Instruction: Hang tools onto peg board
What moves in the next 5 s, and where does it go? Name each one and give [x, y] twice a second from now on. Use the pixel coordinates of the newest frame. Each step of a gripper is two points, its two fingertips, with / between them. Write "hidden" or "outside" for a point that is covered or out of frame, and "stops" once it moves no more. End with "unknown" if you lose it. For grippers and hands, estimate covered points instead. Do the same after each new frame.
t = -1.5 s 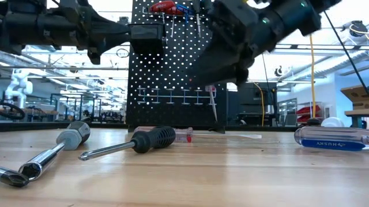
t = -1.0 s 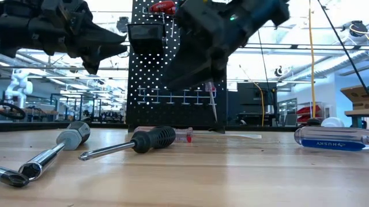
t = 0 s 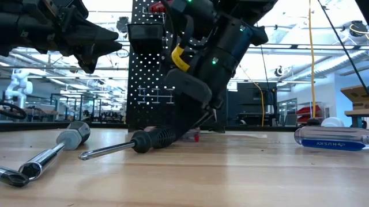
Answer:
red and clear handled screwdriver: [197, 135] [201, 100] [205, 65] [201, 50] [189, 57] [188, 51] [190, 47] [194, 42] [195, 37] [195, 34] [198, 32]
robot's left gripper: [121, 45]/[117, 37] [121, 45]/[117, 37] [121, 45]/[117, 36] [121, 45]/[117, 37] [125, 32]/[120, 23] [144, 21]/[139, 12] [171, 24]/[167, 12] [195, 12]/outside outside [191, 5]/outside outside
robot's right gripper: [179, 149]/[184, 145] [171, 118]/[175, 118] [182, 55]/[187, 58] [185, 34]/[187, 38] [178, 47]/[180, 48] [175, 32]/[175, 33] [179, 35]/[176, 37] [179, 21]/[177, 25] [180, 15]/[178, 19] [196, 31]/[192, 41] [266, 35]/[260, 45]

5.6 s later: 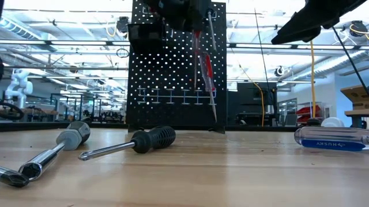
red and clear handled screwdriver: [197, 45] [197, 48] [197, 50] [197, 50] [195, 53] [196, 49] [196, 43] [196, 39] [193, 42] [189, 45] [188, 48]
robot's left gripper: [198, 26]/[203, 25] [198, 31]/[202, 30] [198, 35]/[203, 34] [197, 38]/[202, 37] [195, 42]/[200, 40] [195, 39]/[200, 38] [197, 30]/[202, 29] [199, 13]/[204, 11] [188, 6]/[194, 4] [183, 20]/[191, 18] [183, 25]/[189, 23]
robot's right gripper: [279, 35]/[273, 42] [278, 35]/[273, 42] [278, 35]/[272, 42] [276, 33]/[271, 40] [275, 31]/[270, 39] [275, 31]/[270, 39] [275, 31]/[270, 39] [275, 31]/[270, 39] [274, 36]/[269, 42] [276, 46]/[271, 48] [285, 55]/[277, 54]

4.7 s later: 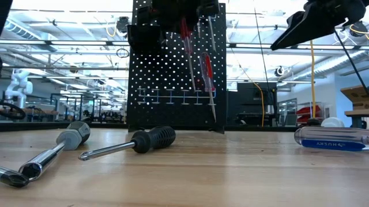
red and clear handled screwdriver: [187, 47] [189, 48] [191, 59] [194, 53] [195, 55] [194, 59] [195, 64] [196, 72] [196, 85] stops
robot's left gripper: [183, 27]/[190, 25] [183, 30]/[190, 28] [185, 40]/[192, 38] [191, 32]/[198, 31] [191, 36]/[198, 35] [192, 38]/[198, 37] [192, 45]/[198, 45] [195, 50]/[203, 49] [194, 50]/[208, 49] [196, 36]/[210, 35] [224, 15]/[238, 9]
robot's right gripper: [278, 47]/[272, 48] [290, 57]/[281, 56] [294, 55]/[285, 54] [294, 55]/[285, 53] [294, 55]/[285, 54] [294, 55]/[285, 54] [295, 57]/[286, 55] [295, 57]/[286, 55] [296, 57]/[286, 55] [305, 45]/[292, 52] [334, 59]/[318, 76]

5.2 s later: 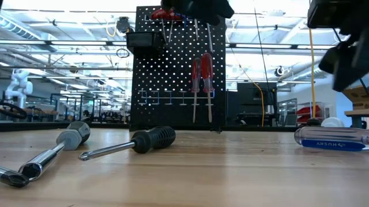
blue Husky screwdriver: [343, 139] [343, 139] [343, 139] [344, 140] [339, 131] [307, 29] hidden hidden [312, 1] [292, 4] [235, 11]
robot's left gripper: [217, 20]/[228, 14] [177, 32]/[177, 31] [120, 9]/outside [135, 26]/outside [148, 30]/outside [168, 21]/outside outside outside outside outside outside
robot's right gripper: [358, 71]/[338, 89] outside outside outside outside [303, 16]/[293, 31] outside outside outside outside outside

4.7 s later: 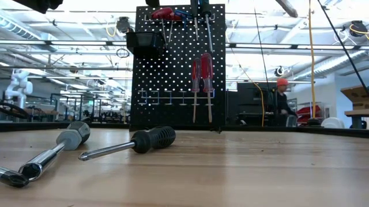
blue Husky screwdriver: [284, 5] [203, 15] [183, 27] [184, 47] [184, 55] [184, 54] [184, 54] [183, 59] [183, 70] [184, 82] [183, 84]
robot's left gripper: outside outside [180, 4]/[188, 2] [182, 28]/[190, 28] [180, 38]/[188, 38] [181, 30]/[188, 31] [181, 36]/[189, 36] [179, 40]/[187, 40] [178, 51]/[186, 51] [180, 53]/[194, 53] [181, 50]/[196, 51]
robot's right gripper: outside outside [281, 36]/[293, 41] [283, 36]/[292, 38] [282, 40]/[292, 39] stops

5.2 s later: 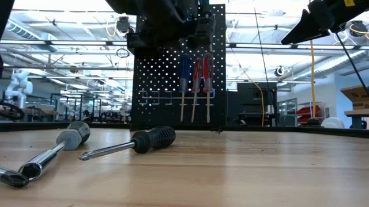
gray and black handled nut driver: [58, 149] [58, 149] [58, 149] [58, 149] [59, 149] [62, 146] [70, 131] [116, 82] [161, 33] [170, 60] hidden
robot's left gripper: [181, 44]/[196, 45] [181, 58]/[195, 47] [107, 87]/[131, 72] [56, 139]/[92, 128] [73, 148]/[106, 139] [85, 141]/[109, 140] [97, 138]/[110, 138] [153, 75]/[164, 71] [164, 10]/[174, 10] [193, 47]/[198, 51] outside
robot's right gripper: [283, 42]/[293, 40] [283, 44]/[290, 46] [279, 61]/[286, 68] [277, 69]/[281, 76] [277, 69]/[281, 76] [276, 69]/[281, 76] [276, 69]/[281, 76] [277, 69]/[280, 76] [280, 75]/[281, 74] [298, 92]/[290, 89] [346, 49]/[284, 73]

